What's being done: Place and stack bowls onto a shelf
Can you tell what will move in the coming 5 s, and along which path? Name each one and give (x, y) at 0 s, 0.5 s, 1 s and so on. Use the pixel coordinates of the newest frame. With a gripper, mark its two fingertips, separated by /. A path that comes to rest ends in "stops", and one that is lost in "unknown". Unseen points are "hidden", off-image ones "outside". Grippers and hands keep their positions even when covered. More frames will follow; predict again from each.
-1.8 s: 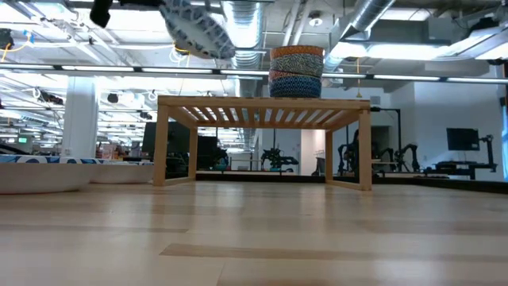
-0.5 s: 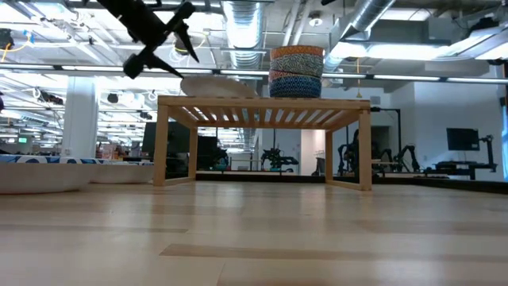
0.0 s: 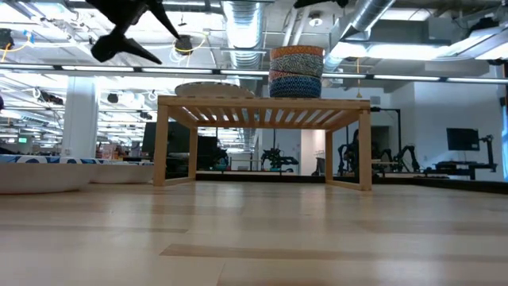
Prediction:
white bowl with blue petal rim: (29, 174) (29, 174) (29, 174) (29, 174) (29, 174) (26, 173) (23, 172) (18, 170) (21, 169) (94, 104) (175, 42)
robot's left gripper: (164, 62)/(181, 40) (119, 65)/(134, 38) (63, 65)/(73, 32) outside outside (42, 1)/outside (45, 20)/outside (44, 20)/outside (51, 27)/outside (58, 30)/outside outside
robot's right gripper: outside/(295, 6) outside/(271, 7) outside/(233, 23) (161, 31)/(183, 62) (112, 117)/(127, 145) (79, 146)/(90, 168) (90, 153)/(99, 167) (75, 151)/(87, 177) (90, 170)/(90, 170) (133, 57)/(133, 57) outside

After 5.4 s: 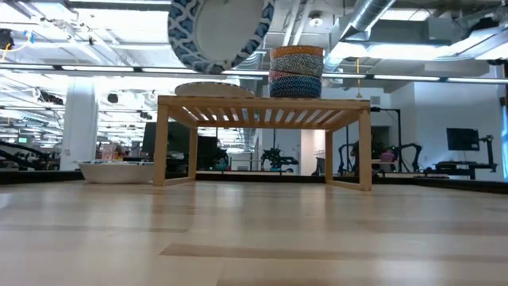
white bowl with blue petal rim: (221, 17) (214, 8) (210, 2) (209, 49) (221, 87) stops
robot's left gripper: outside outside outside (183, 52)/(183, 52) (182, 84)/(191, 76) (168, 67)/(182, 52) (165, 47)/(175, 33) (118, 41)/(123, 22) outside outside outside
robot's right gripper: outside outside outside outside outside outside outside outside outside/(149, 2) outside/(20, 128) outside

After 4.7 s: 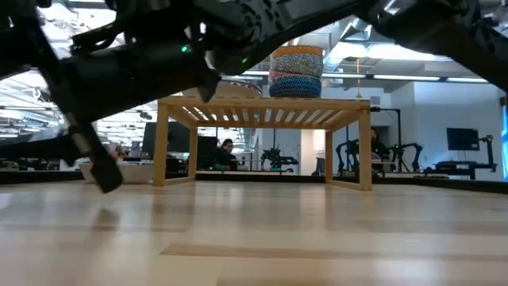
white bowl with patterned rim: hidden hidden hidden hidden hidden hidden hidden hidden (94, 5) (179, 22) (214, 60)
robot's left gripper: outside outside outside outside outside outside outside outside outside (152, 12)/(152, 12) (191, 66)/(192, 65)

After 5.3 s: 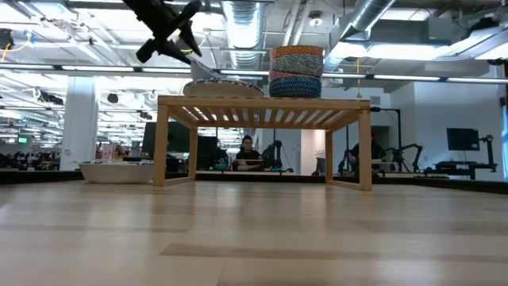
robot's left gripper: (194, 64)/(201, 57) (174, 69)/(189, 62) (183, 83)/(198, 75) (169, 66)/(185, 63) (186, 94)/(202, 91) (171, 72)/(187, 71) (181, 96)/(196, 95) (142, 76)/(151, 74) (107, 127)/(114, 124) (102, 154)/(104, 155) (92, 176)/(93, 182)

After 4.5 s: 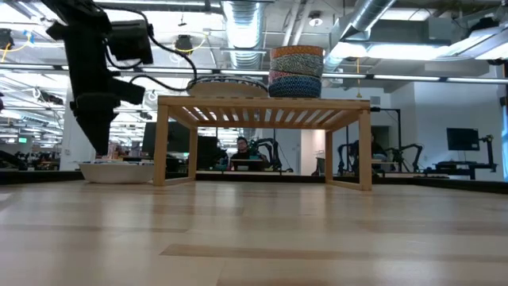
white shallow bowl: (120, 172) (117, 172) (91, 153) (105, 78) (151, 2) hidden (171, 0) (195, 0) (220, 0) (226, 16) (218, 66)
robot's left gripper: (102, 154)/(104, 155) (92, 176)/(93, 182) (70, 163)/(70, 163) (97, 76)/(97, 76) outside outside outside outside outside (114, 9)/outside (108, 11)/outside
robot's right gripper: outside outside outside outside outside outside outside outside outside outside (239, 62)/(239, 61)

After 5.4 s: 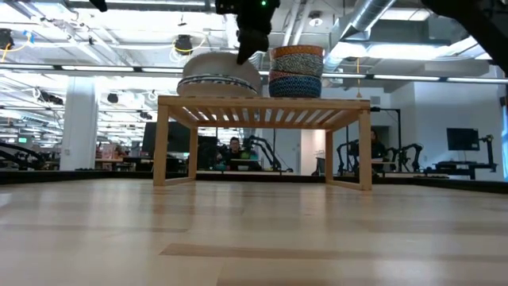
robot's left gripper: (107, 11)/outside (110, 11)/outside outside outside outside outside (124, 15)/(124, 15) (114, 35)/(114, 35) (116, 53)/(116, 53) (115, 59)/(115, 59) (119, 69)/(119, 69)
robot's right gripper: (243, 65)/(243, 63) (233, 41)/(236, 38) outside outside outside outside (413, 14)/(413, 14) (414, 38)/(414, 38) (410, 53)/(409, 53) (411, 64)/(410, 65) (406, 74)/(405, 74)

